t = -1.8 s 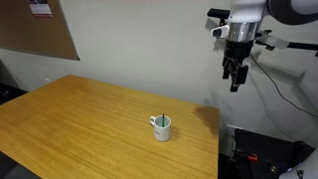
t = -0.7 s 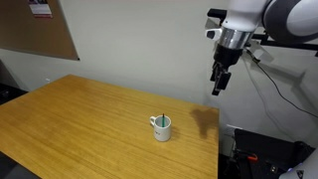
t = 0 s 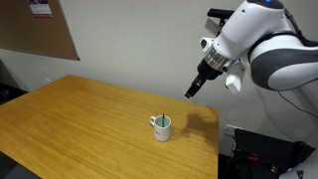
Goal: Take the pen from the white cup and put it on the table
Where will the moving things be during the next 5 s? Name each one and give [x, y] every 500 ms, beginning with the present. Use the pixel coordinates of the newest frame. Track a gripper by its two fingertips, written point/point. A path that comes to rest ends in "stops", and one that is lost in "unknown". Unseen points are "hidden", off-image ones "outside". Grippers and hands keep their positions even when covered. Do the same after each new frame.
gripper: [195, 83]/[187, 96] [195, 84]/[184, 95] [191, 85]/[179, 95] [188, 86]/[174, 95] [188, 87]/[174, 95] [186, 92]/[170, 97] [184, 104]/[168, 105] [181, 112]/[165, 114] [179, 108]/[162, 111] stops

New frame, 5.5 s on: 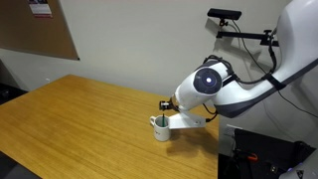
gripper: [176, 109]/[163, 109] [171, 113]/[160, 112] [168, 115]/[159, 115] [169, 115]/[162, 115] [171, 118]/[162, 118] [168, 118]/[160, 119] [168, 117]/[159, 118] [168, 120]/[159, 120] [166, 121]/[158, 121] stops

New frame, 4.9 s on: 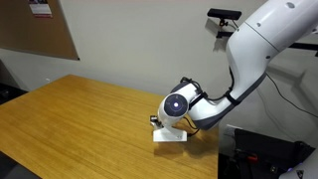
green pen: hidden hidden hidden hidden hidden hidden hidden hidden hidden [182, 105] [186, 110]
gripper: [166, 122]/[159, 122] [162, 122]/[161, 122] [162, 122]/[160, 122] [161, 120]/[159, 120] [161, 113]/[159, 113] [165, 103]/[163, 103] [176, 91]/[174, 91] [184, 90]/[182, 90] [183, 92]/[181, 93] [181, 98]/[179, 98] [182, 103]/[181, 105]

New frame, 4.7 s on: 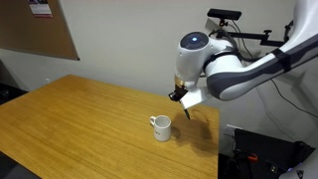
green pen: [183, 108] [189, 112] [191, 113] [193, 113] [196, 110] [198, 106] [198, 104] [200, 103] [201, 102] [203, 105] [205, 106]
gripper: [182, 101]/[180, 101] [183, 105]/[182, 106] [185, 106]/[184, 107] [185, 106]/[184, 108] [187, 102]/[186, 104] [190, 100]/[189, 101] [190, 100]/[189, 102] [194, 97]/[193, 99] [195, 97]/[194, 98] [197, 100]/[196, 101] [199, 102]/[198, 103]

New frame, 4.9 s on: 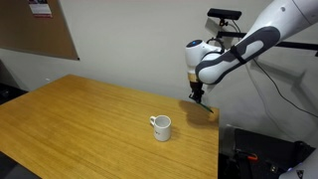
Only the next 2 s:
green pen: [205, 106] [204, 106] [201, 111] [199, 116] [199, 116]
gripper: [199, 102]/[198, 103] [200, 102]/[199, 103] [198, 101]/[196, 103] [200, 98]/[193, 105] [199, 94]/[189, 103]

